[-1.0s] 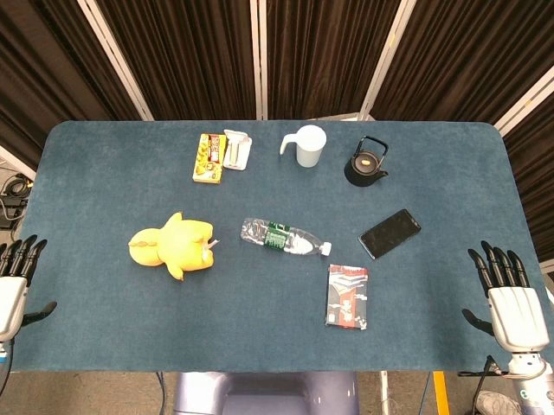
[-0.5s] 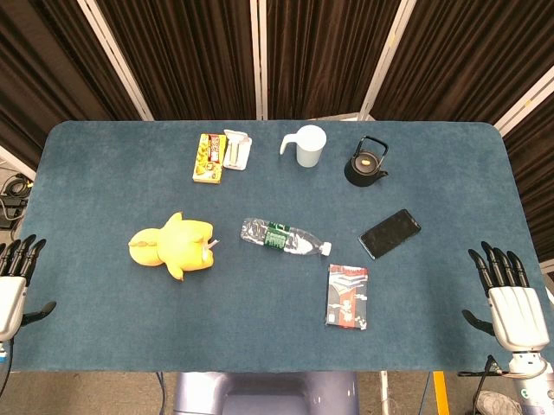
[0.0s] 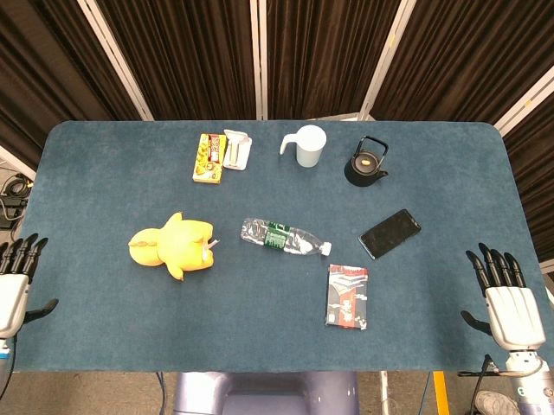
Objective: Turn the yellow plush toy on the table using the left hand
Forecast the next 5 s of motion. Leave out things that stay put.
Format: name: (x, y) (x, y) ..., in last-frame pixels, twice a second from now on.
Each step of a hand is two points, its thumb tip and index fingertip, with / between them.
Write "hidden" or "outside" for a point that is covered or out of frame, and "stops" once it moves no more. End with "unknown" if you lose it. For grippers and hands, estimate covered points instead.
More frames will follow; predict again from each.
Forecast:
yellow plush toy: (175, 246) (175, 246) (175, 246) (175, 246) (180, 246) (182, 247) (177, 245) (179, 244) (186, 247) (188, 247) (178, 242)
left robot hand: (57, 300)/(47, 239) (54, 308)/(77, 231) (103, 289)/(132, 222) (138, 278)/(166, 223) (161, 277)/(188, 224) (168, 278)/(198, 228) (159, 278)/(189, 226) (147, 278)/(176, 222) (163, 281)/(193, 228) (166, 283)/(196, 231) (141, 280)/(169, 223)

